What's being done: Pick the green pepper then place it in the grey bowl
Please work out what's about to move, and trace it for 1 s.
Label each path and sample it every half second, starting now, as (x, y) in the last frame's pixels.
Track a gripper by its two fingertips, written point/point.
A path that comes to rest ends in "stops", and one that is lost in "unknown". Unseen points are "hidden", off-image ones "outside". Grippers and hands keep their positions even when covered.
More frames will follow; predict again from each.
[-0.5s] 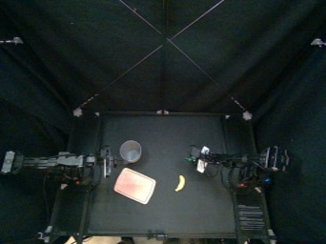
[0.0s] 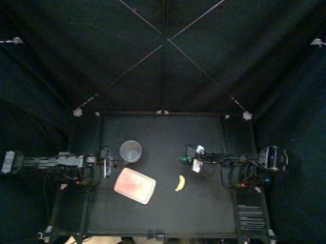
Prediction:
green pepper: (185, 160) (165, 152) (151, 148)
right gripper: (185, 157)/(184, 163) (166, 150)/(164, 154) (152, 146)/(151, 150)

